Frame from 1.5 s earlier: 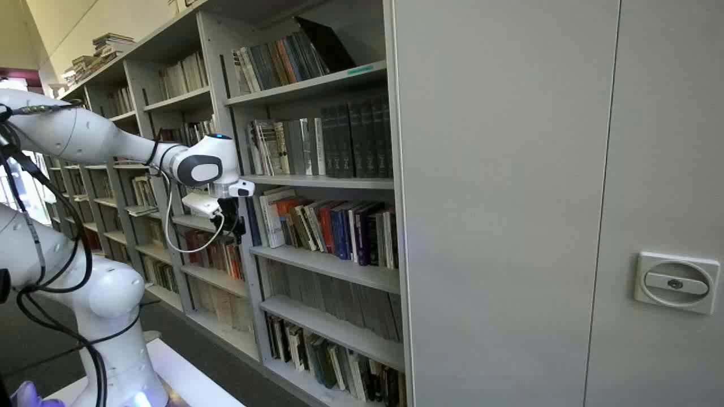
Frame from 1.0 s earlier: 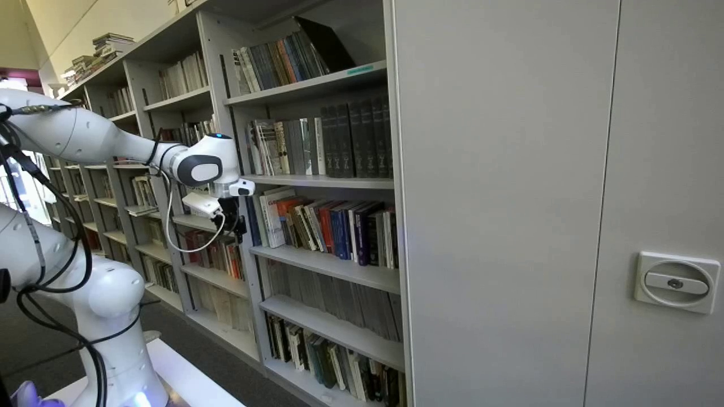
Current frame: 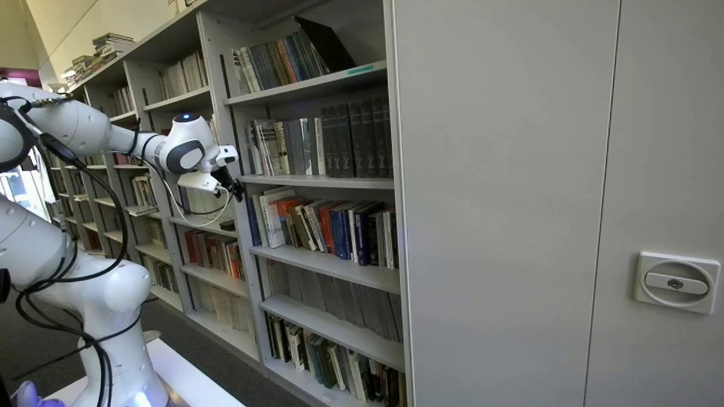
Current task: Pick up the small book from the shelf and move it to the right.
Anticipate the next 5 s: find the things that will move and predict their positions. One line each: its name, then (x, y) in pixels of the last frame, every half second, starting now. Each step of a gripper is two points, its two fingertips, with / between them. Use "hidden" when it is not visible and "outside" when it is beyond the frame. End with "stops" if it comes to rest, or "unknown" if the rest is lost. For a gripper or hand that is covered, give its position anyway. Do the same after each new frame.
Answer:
gripper: (241, 200)/(221, 196) (246, 184)/(226, 179) (233, 172)/(213, 169) (234, 173)/(214, 170) (234, 174)/(214, 172) (248, 172)/(230, 170) (256, 162)/(239, 161) (268, 152)/(252, 153) (267, 152)/(251, 153) (258, 159)/(242, 161) (257, 154)/(241, 157)

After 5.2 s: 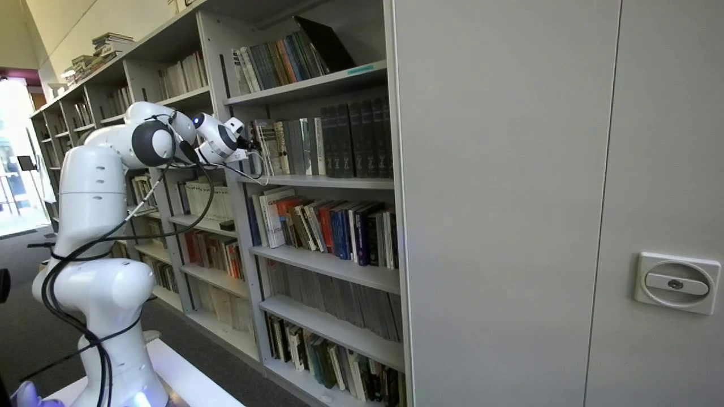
gripper: (260, 149)/(245, 153) (266, 149)/(251, 154) (273, 150)/(258, 154) (276, 149)/(266, 152) (276, 150)/(267, 153) (275, 150)/(267, 153) (272, 151)/(268, 152) (271, 152)/(270, 152) (271, 151)/(270, 152) (262, 151)/(261, 151) (265, 145)/(264, 145)

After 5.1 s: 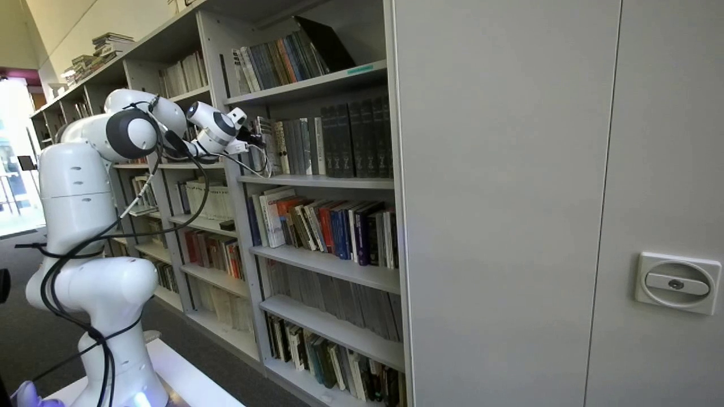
small white book: (277, 146) (275, 147) (272, 148) (271, 149) (276, 148) (282, 147) (286, 142) (294, 142) (301, 142) (307, 141) (308, 138)
gripper: (265, 146)/(264, 146) (263, 149)/(262, 149) (258, 150)/(257, 150) (257, 151)/(256, 151) (262, 151)/(262, 151) (267, 151)/(266, 151) (268, 145)/(267, 145) (267, 144)/(267, 145) (279, 146)/(278, 146) (297, 144)/(296, 144) (298, 142)/(298, 142)

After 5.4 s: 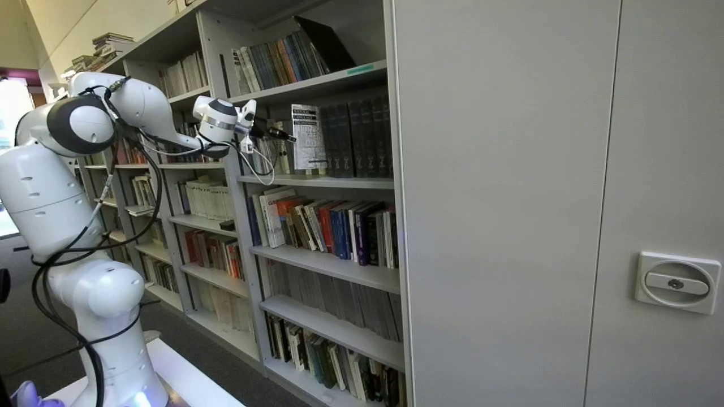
small white book: (309, 137) (308, 145) (309, 146) (316, 146) (323, 146) stops
gripper: (296, 140)/(296, 140) (294, 148)/(294, 148) (295, 149)/(295, 149) (304, 148)/(303, 148) (312, 146)/(312, 147) (319, 143)/(319, 143) (321, 139)/(315, 140) (306, 130)/(296, 130) (299, 120)/(288, 122) (285, 143)/(274, 144) (265, 157)/(254, 157)

